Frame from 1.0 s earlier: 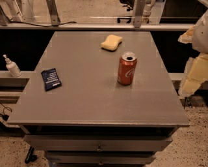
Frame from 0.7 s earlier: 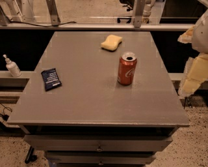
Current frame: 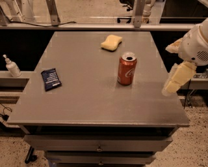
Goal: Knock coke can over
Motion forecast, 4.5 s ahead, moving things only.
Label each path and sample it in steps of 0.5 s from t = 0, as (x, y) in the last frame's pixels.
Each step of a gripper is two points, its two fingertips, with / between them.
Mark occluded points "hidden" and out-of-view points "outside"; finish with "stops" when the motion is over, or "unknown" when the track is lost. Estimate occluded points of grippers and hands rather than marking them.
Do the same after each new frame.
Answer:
red coke can: (127, 69) (127, 69) (127, 69) (127, 69) (127, 69) (123, 69) (114, 70) (97, 79) (95, 77) (93, 75)
robot gripper: (165, 93)/(167, 49) (154, 90)/(160, 51) (143, 88)/(153, 55) (133, 88)/(144, 58) (122, 88)/(135, 61) (112, 82)/(126, 56) (100, 72)/(116, 48) (92, 70)/(107, 45) (90, 73)/(103, 45) (93, 77)/(105, 47)

